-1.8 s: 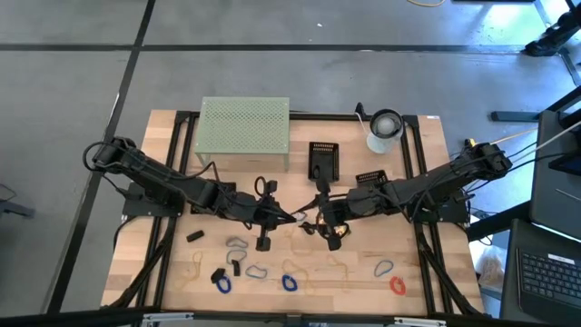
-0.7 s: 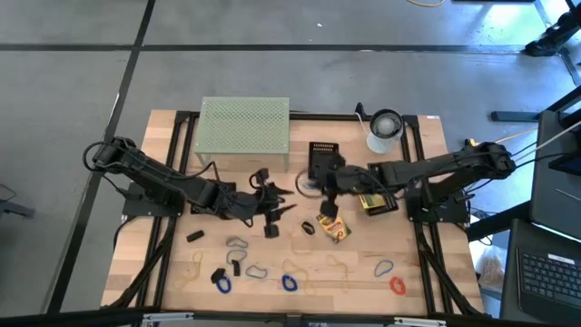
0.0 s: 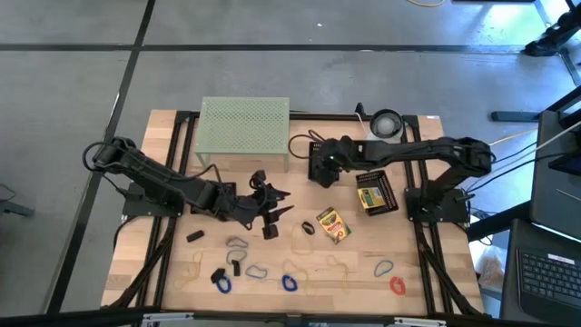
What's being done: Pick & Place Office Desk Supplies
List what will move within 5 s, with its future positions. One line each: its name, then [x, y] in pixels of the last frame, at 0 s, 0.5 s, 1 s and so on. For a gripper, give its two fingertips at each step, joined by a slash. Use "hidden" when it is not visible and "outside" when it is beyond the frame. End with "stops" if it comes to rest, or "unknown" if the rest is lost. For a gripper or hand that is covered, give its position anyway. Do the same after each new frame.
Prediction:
robot's left gripper: [290, 196]/[293, 207] [290, 200]/[292, 211] [288, 200]/[291, 211] [286, 203]/[288, 215] [285, 211]/[287, 223] [283, 220]/[284, 232] [283, 221]/[284, 233] [283, 221]/[284, 233] [282, 208]/[285, 219] [283, 189]/[287, 199] [284, 188]/[288, 198]
robot's right gripper: [323, 162]/[323, 162] [321, 166]/[324, 161] [323, 171]/[329, 162] [323, 207]/[326, 197] [311, 232]/[313, 220] [310, 233]/[311, 222] [310, 232]/[311, 226] [313, 220]/[313, 219] [316, 172]/[316, 171] [319, 157]/[319, 156] [320, 158]/[321, 157]

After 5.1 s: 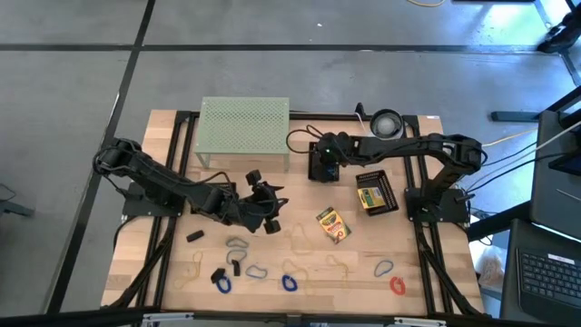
black binder clip: [195, 236] [195, 236] [195, 236] hidden hidden hidden hidden [273, 214] [288, 211] [298, 208] [303, 210]
robot's left gripper: [284, 188]/[288, 199] [285, 196]/[289, 206] [241, 217]/[245, 226] [203, 229]/[208, 238] [193, 231]/[199, 239] [192, 233]/[196, 237] [203, 240]/[204, 240] [254, 223]/[255, 223] [293, 211]/[293, 212] [302, 210]/[302, 210] [306, 215]/[306, 215]
robot's right gripper: [320, 159]/[322, 157] [317, 163]/[324, 154] [312, 171]/[318, 162] [311, 185]/[315, 175] [310, 187]/[315, 177] [310, 187]/[315, 177] [309, 192]/[313, 183] [302, 215]/[300, 205] [309, 225]/[304, 212] [304, 222]/[299, 207] [302, 218]/[298, 203]

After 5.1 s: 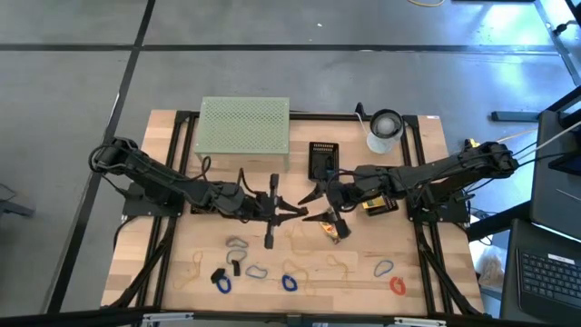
black binder clip: [304, 211] [304, 210] [303, 210] [304, 205] [312, 181] hidden hidden hidden hidden hidden hidden
robot's left gripper: [307, 213]/[307, 213] [307, 211]/[307, 211] [306, 211]/[306, 212] [305, 207]/[305, 215] [290, 189]/[294, 198] [288, 189]/[291, 198] [288, 189]/[291, 198] [288, 189]/[291, 198] [288, 189]/[292, 198] [282, 206]/[284, 216] [247, 227]/[248, 236]
robot's right gripper: [302, 220]/[298, 205] [303, 221]/[298, 207] [301, 214]/[300, 213] [302, 210]/[302, 210] [316, 181]/[316, 181] [329, 155]/[330, 155] [328, 159]/[329, 159] [327, 159]/[330, 157] [324, 161]/[332, 155] [321, 161]/[328, 154] [316, 172]/[322, 164]

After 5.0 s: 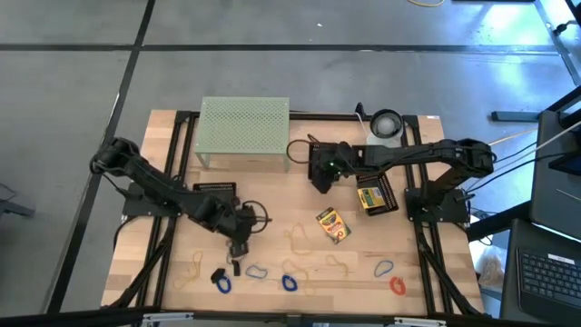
gray-blue rubber band: hidden [237, 243] [237, 242] [237, 241] hidden hidden [284, 212] [289, 202] [295, 196] [296, 193] [298, 190]
robot's left gripper: [247, 227]/[248, 236] [233, 235]/[232, 244] [233, 233]/[233, 241] [232, 234]/[231, 237] [244, 234]/[244, 234] [271, 217]/[271, 217] [282, 202]/[282, 202] [285, 192]/[286, 192] [293, 185]/[294, 185] stops
robot's right gripper: [316, 172]/[322, 164] [314, 184]/[320, 175] [314, 184]/[320, 175] [314, 184]/[320, 175] [314, 183]/[320, 174] [306, 194]/[309, 183] [300, 216]/[299, 204] [297, 215]/[296, 200] [296, 212]/[295, 196] [295, 199]/[296, 193] [296, 196]/[296, 196]

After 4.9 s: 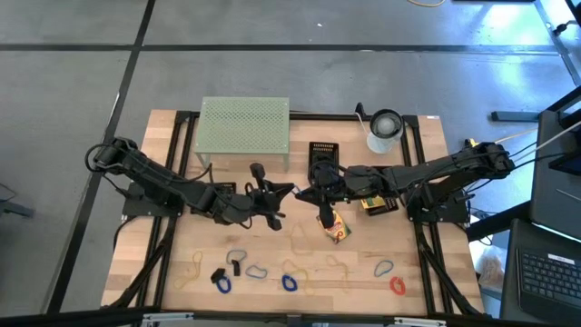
gray-blue rubber band: [297, 193] [301, 181] hidden hidden hidden [323, 167] stops
robot's left gripper: [293, 184]/[294, 185] [283, 178]/[288, 189] [283, 188]/[287, 199] [283, 190]/[286, 201] [282, 197]/[285, 208] [279, 208]/[282, 219] [279, 215]/[282, 226] [288, 228]/[289, 241] [290, 229]/[290, 242] [290, 233]/[289, 241] [291, 237]/[291, 238]
robot's right gripper: [296, 196]/[296, 196] [305, 184]/[305, 183] [327, 161]/[327, 161] [324, 164]/[324, 164] [321, 168]/[327, 161] [314, 196]/[321, 186] [313, 226]/[317, 214] [313, 228]/[317, 217] [313, 224]/[316, 212] [312, 223]/[316, 211] [312, 217]/[316, 205]

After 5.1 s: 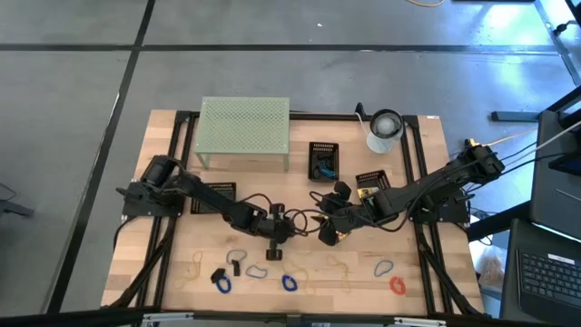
tan rubber band: [300, 239] [302, 227] [306, 224] [307, 223] [308, 222] [308, 219] [310, 198] [314, 163] hidden hidden [320, 165]
robot's left gripper: [291, 235]/[291, 235] [300, 218]/[300, 219] [306, 219]/[306, 219] [309, 217]/[309, 217] [308, 213]/[308, 213] [307, 215]/[307, 217] [302, 210]/[303, 220] [299, 218]/[301, 227] [297, 221]/[299, 231] [297, 224]/[298, 234] [299, 215]/[301, 225]
robot's right gripper: [312, 217]/[316, 205] [310, 217]/[314, 206] [305, 220]/[307, 208] [305, 221]/[307, 209] [306, 221]/[307, 216] [306, 216]/[306, 216] [310, 200]/[310, 200] [320, 159]/[320, 159] [322, 153]/[322, 152] [319, 157]/[325, 152] [330, 182]/[335, 176]

